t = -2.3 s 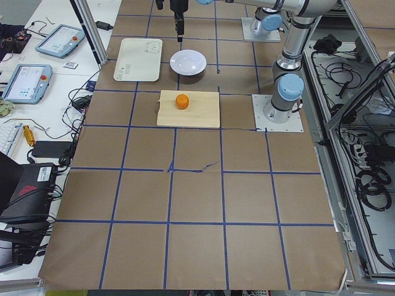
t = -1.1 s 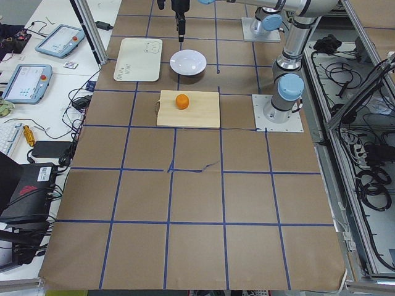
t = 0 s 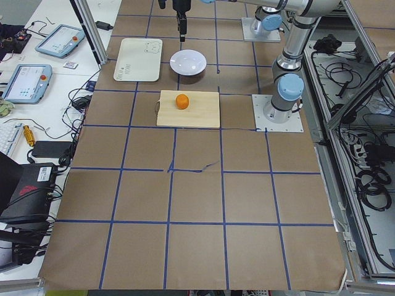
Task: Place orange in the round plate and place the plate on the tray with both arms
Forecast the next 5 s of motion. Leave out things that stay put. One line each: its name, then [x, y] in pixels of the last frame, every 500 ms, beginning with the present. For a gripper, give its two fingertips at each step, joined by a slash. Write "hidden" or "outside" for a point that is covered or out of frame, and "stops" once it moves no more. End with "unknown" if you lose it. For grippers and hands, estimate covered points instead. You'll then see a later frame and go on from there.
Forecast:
orange: [182, 102] [182, 102] [182, 102] [182, 102] [182, 102] [182, 102] [182, 98] [179, 81] [179, 72] [180, 67] [181, 62]
robot's left gripper: [183, 42]/[180, 33] [183, 40]/[181, 30] [182, 40]/[180, 29] [184, 72]/[184, 61] [182, 99]/[183, 87] [182, 109]/[184, 97] [181, 109]/[183, 100] [178, 90]/[177, 81] [185, 70]/[178, 63] [185, 66]/[177, 59] [183, 64]/[174, 55]

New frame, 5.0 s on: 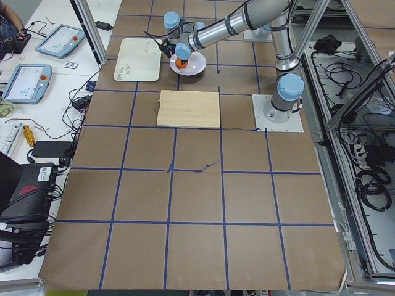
robot's left gripper: [184, 64]/[174, 55] [175, 55]/[167, 43] [176, 42]/[173, 30] [183, 39]/[181, 27] [184, 43]/[182, 31] stops
robot's right gripper: outside outside outside [184, 19]/[186, 14] [192, 44]/[194, 41] [194, 51]/[196, 51] [191, 54]/[195, 54] [186, 54]/[190, 55] [186, 57]/[190, 57] [187, 58]/[190, 58] [188, 59]/[189, 59]

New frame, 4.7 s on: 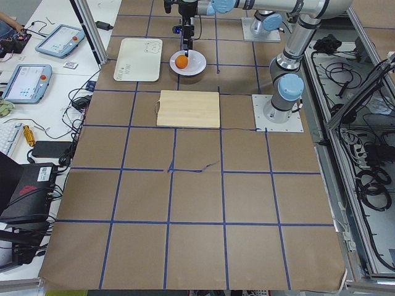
orange: [181, 62] [180, 61] [176, 59] [165, 56] [146, 52] [131, 50] [131, 51] [132, 53] stops
round white plate: [188, 62] [187, 62] [183, 60] [172, 57] [153, 54] [138, 51] [138, 53] stops
robot's right gripper: [187, 58]/[190, 58] [188, 59]/[189, 59] [187, 58]/[187, 58] [177, 52]/[178, 52] [155, 47]/[156, 47] [141, 49]/[142, 49] [142, 49]/[143, 49] [141, 47]/[144, 46] [141, 32]/[146, 30] [157, 11]/[159, 5] outside

